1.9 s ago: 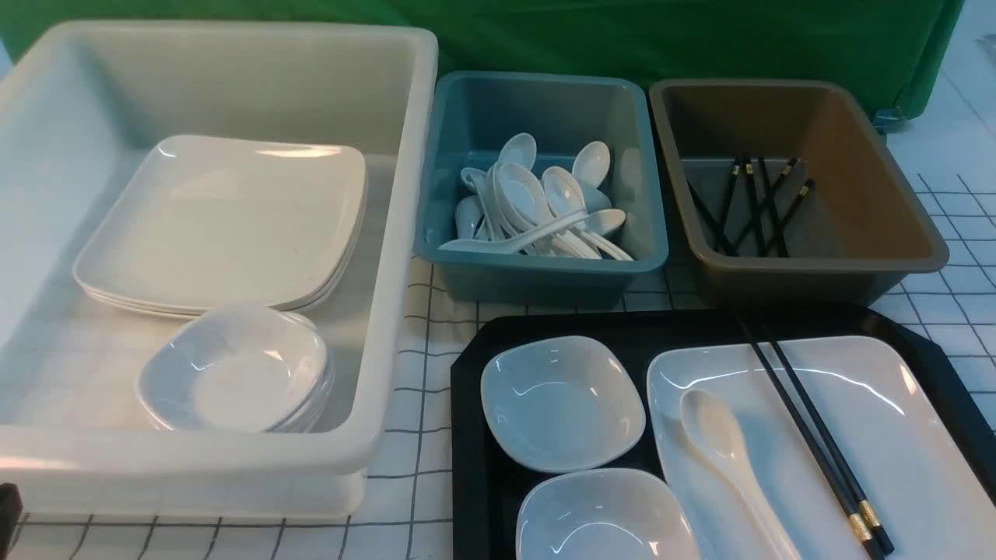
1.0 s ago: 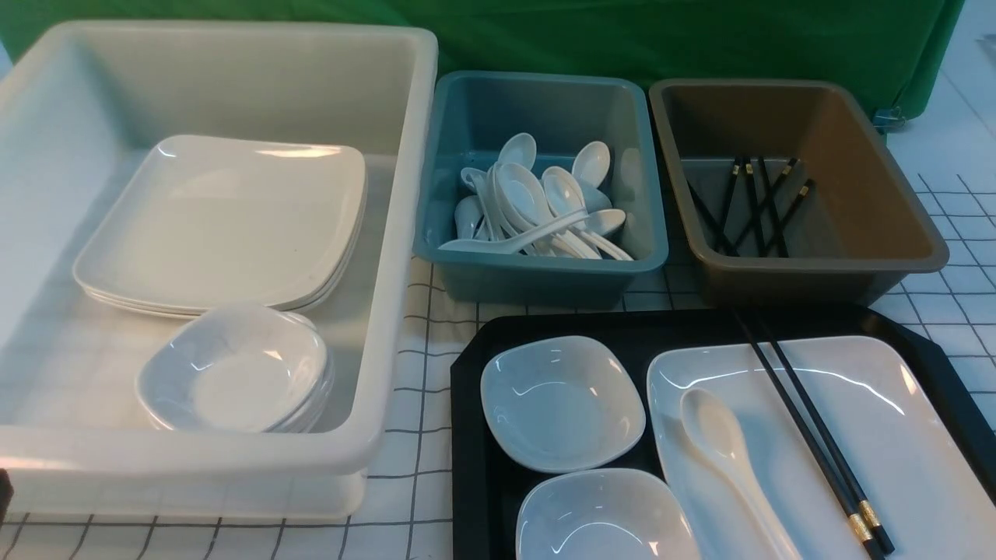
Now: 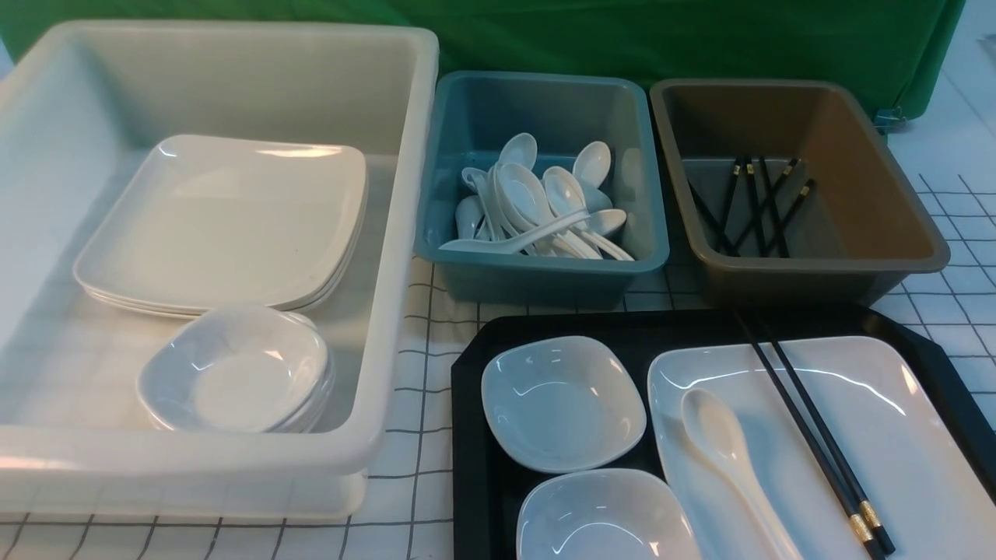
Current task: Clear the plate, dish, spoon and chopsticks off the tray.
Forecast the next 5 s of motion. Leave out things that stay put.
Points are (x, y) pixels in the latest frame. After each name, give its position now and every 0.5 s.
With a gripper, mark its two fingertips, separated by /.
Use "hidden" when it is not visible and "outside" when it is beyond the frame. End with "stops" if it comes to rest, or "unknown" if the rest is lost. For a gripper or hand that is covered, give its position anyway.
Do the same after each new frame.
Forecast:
pair of black chopsticks: (819, 439) (819, 439) (819, 439) (821, 441) (830, 453) (852, 450) (863, 296) (838, 112) (775, 169) (766, 200) (767, 202)
robot's left gripper: outside (181, 325)/(181, 325) (503, 447)/(503, 447) (625, 441)/(625, 441) (644, 407)/(644, 407) (667, 374)/(667, 374) (712, 226)/(712, 226) (660, 187)/(661, 187) (659, 192)/(659, 192) (676, 342)/(676, 342) (659, 394)/(659, 394)
robot's right gripper: outside outside (870, 431)/(894, 424) (784, 462)/(836, 444) (811, 465)/(824, 461) (873, 489)/(888, 484) (853, 366)/(867, 360) (830, 113)/(844, 110) (773, 148)/(795, 146) (827, 153)/(830, 153) (812, 375)/(833, 365)

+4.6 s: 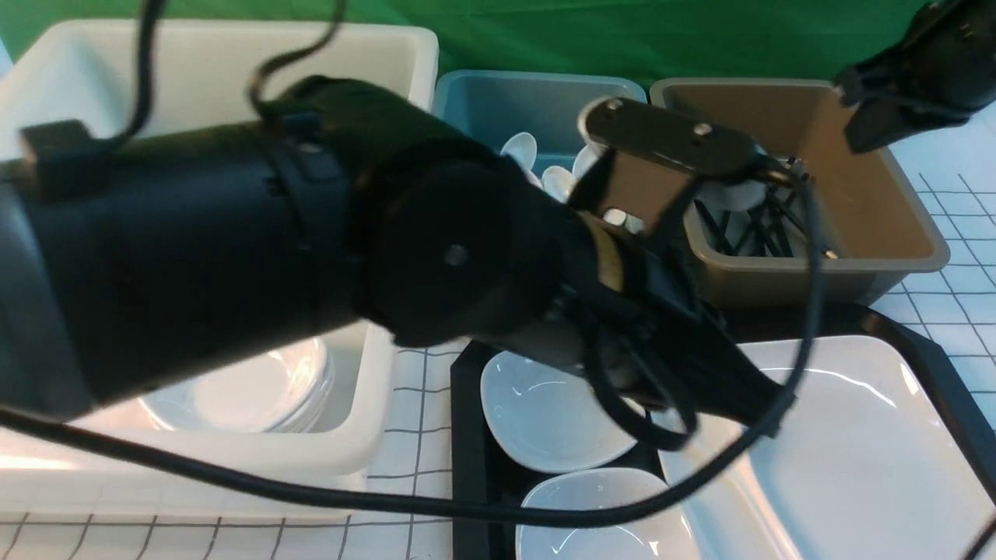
white soup spoon: (736, 470) (736, 470) (736, 470) (727, 252) (587, 56) (579, 187) stops
robot's left gripper: (700, 364)/(700, 364) (639, 404)/(640, 404) (622, 419)/(622, 419) (581, 345)/(581, 346) (554, 105)/(554, 105) (542, 164)/(542, 164) (579, 473)/(580, 473) (549, 488)/(589, 529) (531, 475)/(577, 522) (538, 507)/(581, 544) (552, 515)/(567, 527)
robot's right gripper: (852, 144)/(853, 144) (769, 447)/(804, 428) (756, 537)/(780, 524) (739, 293)/(746, 289) (611, 120)/(617, 118) (590, 168)/(636, 155) (776, 119)/(776, 119) (959, 370)/(959, 370) outside (993, 370)/(993, 370) (992, 364)/(992, 364)

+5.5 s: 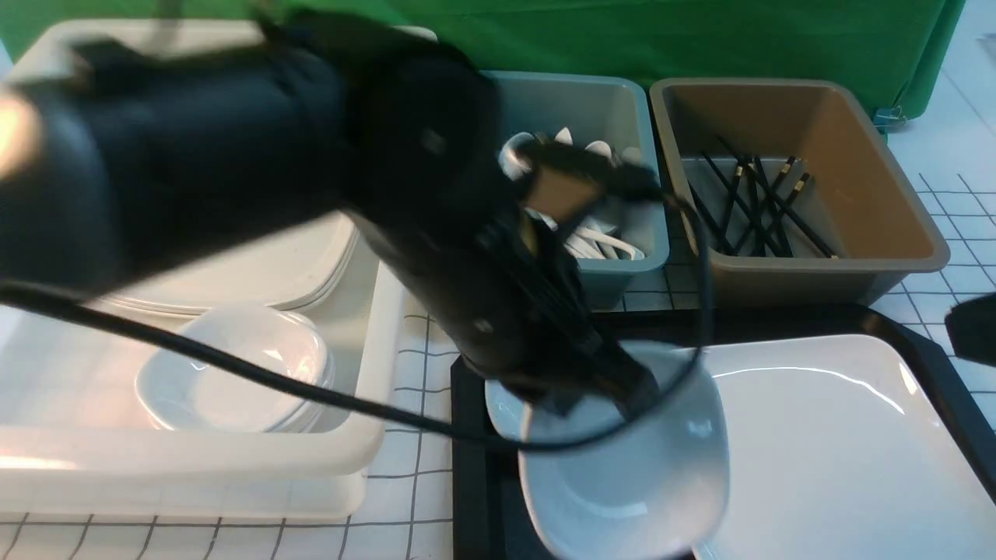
small white dish: (624, 453) (252, 180) (172, 302) (214, 356) (224, 360) (235, 363) stops
small white dish: (563, 394) (563, 394) (563, 394) (563, 394) (563, 394) (563, 394) (563, 394) (563, 385) (560, 316) (252, 244) (214, 335)
robot's left gripper: (567, 388)/(571, 391) (161, 169)/(166, 168) (115, 318)/(119, 316) (110, 384)/(162, 366) (224, 169)/(229, 169) (587, 389)/(602, 404) (559, 419)/(593, 484) (581, 437)/(589, 451) (603, 356)/(606, 359) (267, 207)/(272, 209) (265, 337)/(277, 342)
robot's right gripper: (957, 333)/(957, 333) (733, 236)/(733, 236) (424, 262)/(424, 262) (420, 248)/(421, 247) (750, 146)/(751, 146) outside (988, 362)/(988, 361) (980, 358)/(981, 357) (970, 289)/(971, 289) (637, 152)/(637, 152) (444, 190)/(445, 189)

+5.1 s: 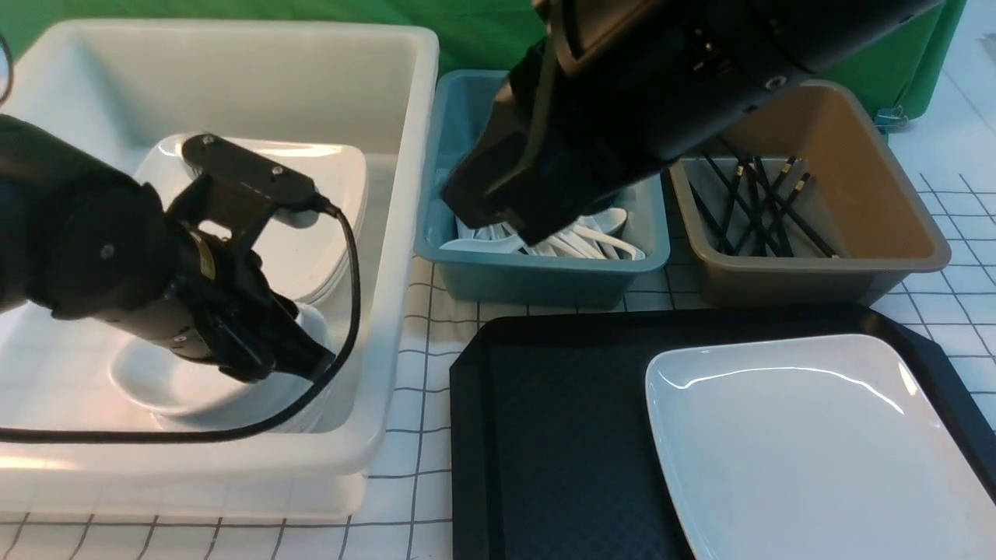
large white square plate: (825, 470) (825, 470) (825, 470) (825, 470) (825, 470) (817, 463) (779, 396) (691, 241) (423, 53) (190, 83) (181, 153)
robot's left gripper: (259, 334)/(287, 347) (440, 240)/(472, 248) (685, 329)/(704, 335) (637, 356)/(699, 380) (654, 367)/(700, 382) (673, 366)/(690, 372) (698, 251)/(702, 252) (604, 67)/(608, 68) outside outside/(2, 23) (43, 162)/(46, 159)
robot's right gripper: (463, 202)/(464, 201) (854, 39)/(854, 38) outside outside outside outside outside outside (831, 91)/(832, 90) (492, 127)/(493, 127) (435, 99)/(436, 99)

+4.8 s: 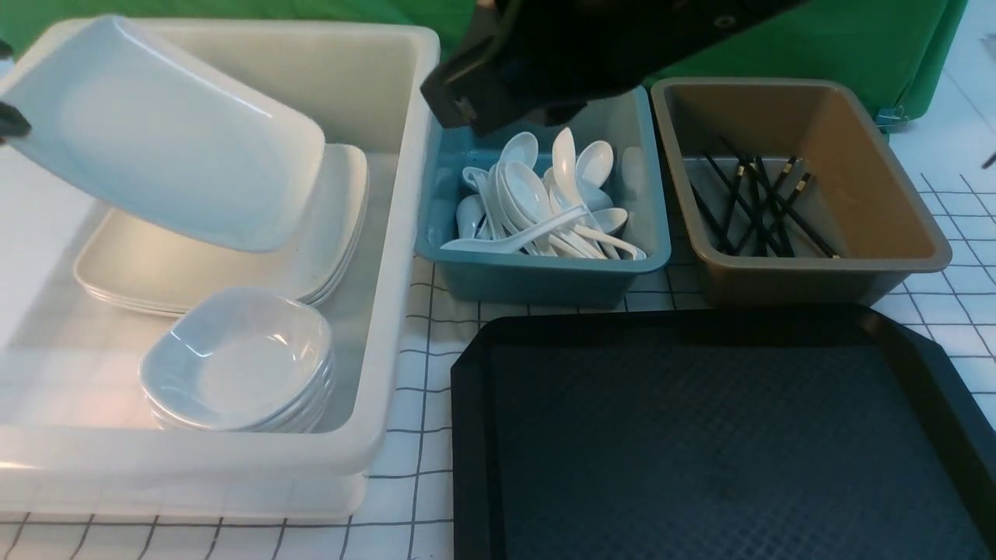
large white square plate: (163, 135) (209, 179) (223, 216) stops
robot's left gripper: (10, 121)/(13, 118) (66, 194)/(71, 190) (32, 232)/(85, 200) (165, 114)/(173, 111) (304, 95)/(304, 95) (131, 364)/(132, 365) (127, 432)/(127, 432) (120, 428)/(120, 428) (29, 401)/(29, 401) (15, 495)/(17, 495) (13, 495)/(15, 495)
robot's right gripper: (438, 102)/(439, 101) (435, 98)/(436, 98) (444, 122)/(445, 121) (617, 43)/(618, 42) outside outside outside outside outside outside outside

